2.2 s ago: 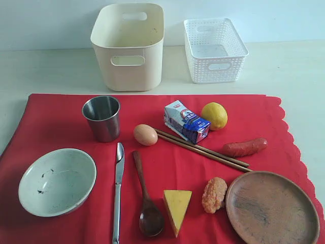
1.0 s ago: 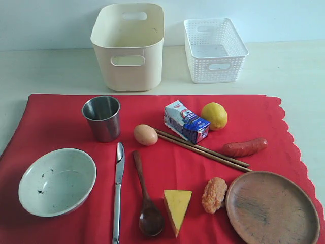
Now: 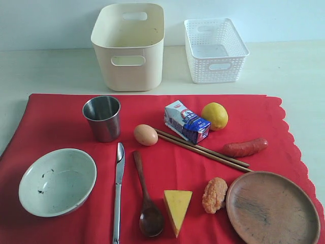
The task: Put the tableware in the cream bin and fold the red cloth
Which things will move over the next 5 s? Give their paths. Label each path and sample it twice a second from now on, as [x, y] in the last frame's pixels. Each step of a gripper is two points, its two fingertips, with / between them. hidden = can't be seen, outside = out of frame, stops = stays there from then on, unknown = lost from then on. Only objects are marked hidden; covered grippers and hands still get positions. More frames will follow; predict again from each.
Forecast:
robot's right gripper: outside outside [300, 124]/[300, 124] [231, 140]/[257, 127] [210, 113]/[236, 101] [202, 114]/[227, 108] [204, 117]/[227, 111] [204, 116]/[227, 110] [214, 67]/[241, 61] [210, 26]/[236, 19] [207, 26]/[231, 20]

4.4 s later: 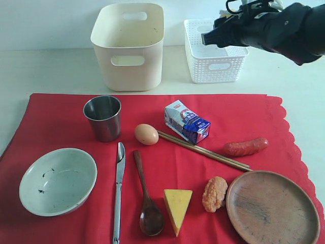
robot's right gripper: [214, 29]/[241, 22] [204, 21]/[229, 14] [211, 42]/[233, 36] [211, 41]/[234, 36] [206, 39]/[238, 34] [192, 19]/[220, 15] [181, 51]/[181, 51] [132, 86]/[133, 86] [135, 125]/[145, 115] [134, 143]/[151, 125] [138, 144]/[151, 129]

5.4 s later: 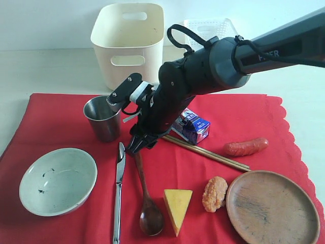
robot's right gripper: [138, 144]/[151, 129] [138, 143]/[151, 128] [131, 113]/[145, 97] [153, 77]/[169, 64] [185, 63]/[202, 52] [205, 42]/[224, 34] [209, 34]/[228, 28] [203, 43]/[220, 39] [202, 32]/[228, 28] [226, 16]/[226, 16] [239, 41]/[240, 41]

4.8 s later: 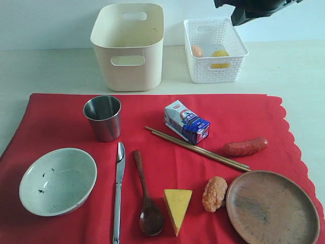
blue and white milk carton: [187, 122] [187, 122] [187, 122] [187, 122] [188, 121] [189, 113] [190, 93] [197, 65] [203, 36] [208, 23] [210, 30]
robot's right gripper: [235, 23]/[235, 23] [236, 65]/[236, 65] [201, 89]/[201, 89] [175, 110]/[199, 98] [181, 128]/[198, 117] [181, 127]/[198, 115] [178, 102]/[197, 90] [183, 63]/[205, 52] [191, 28]/[214, 18] [196, 24]/[218, 17] [200, 34]/[220, 29]

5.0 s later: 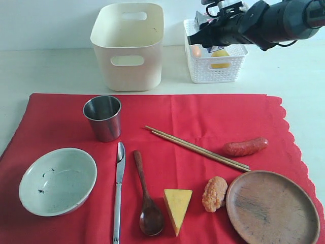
brown egg: [197, 52] [197, 52] [196, 49] [203, 47] [206, 47] [206, 47] [205, 48] [211, 50] stops
blue and white milk carton: [210, 32] [211, 34] [204, 57] stops
robot's right gripper: [200, 36]/[220, 30] [201, 39]/[221, 34] [200, 35]/[225, 30] [191, 22]/[210, 15] [234, 28]/[243, 24] [257, 84]/[265, 79] [263, 133]/[268, 126] [254, 155]/[264, 132] [239, 158]/[244, 133] [234, 154]/[240, 131] [236, 149]/[239, 135]

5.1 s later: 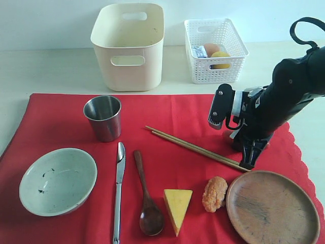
brown egg: [211, 49] [211, 49] [211, 49] [211, 49] [211, 49] [211, 49] [211, 49] [211, 49] hidden hidden [205, 43]
red sausage: [246, 141] [246, 130] [243, 96] [241, 75] hidden [225, 0] [221, 14] [215, 36] [213, 42] [212, 49] [212, 52]
robot's right gripper: [236, 149]/[239, 135] [235, 137]/[239, 123] [234, 105]/[241, 90] [224, 58]/[236, 45] [228, 1]/outside outside [210, 10]/[224, 6] [205, 34]/[218, 31] [206, 33]/[218, 30] [203, 33]/[222, 28] [201, 26]/[222, 21]

